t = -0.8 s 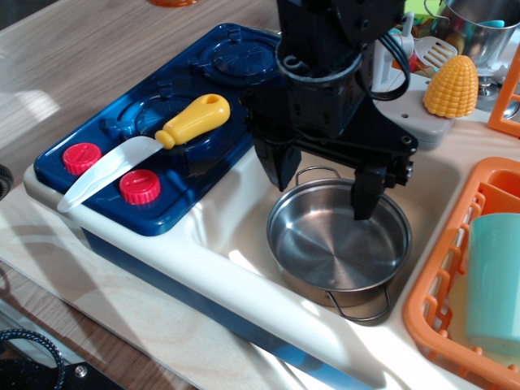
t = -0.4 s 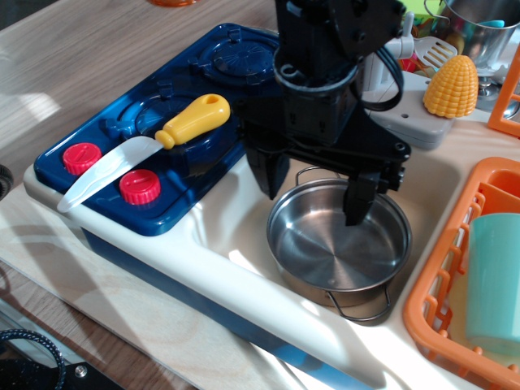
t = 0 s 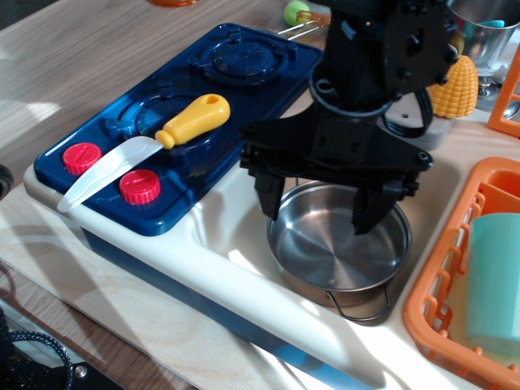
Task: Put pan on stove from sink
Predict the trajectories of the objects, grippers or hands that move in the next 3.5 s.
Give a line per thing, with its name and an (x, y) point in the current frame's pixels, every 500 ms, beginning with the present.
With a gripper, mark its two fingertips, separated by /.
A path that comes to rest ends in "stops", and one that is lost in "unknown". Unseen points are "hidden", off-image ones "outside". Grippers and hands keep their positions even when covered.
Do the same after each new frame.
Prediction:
steel pan: (339, 243) (339, 243) (339, 243) (344, 227) (353, 202) (321, 120) (277, 68) (252, 38)
black robot gripper: (273, 219)/(358, 233) (266, 241)/(337, 253) (259, 263)/(316, 272) (264, 248)/(304, 250) (275, 208)/(299, 199) (237, 121)/(256, 117) (199, 66)/(216, 67) (184, 35)/(197, 37)

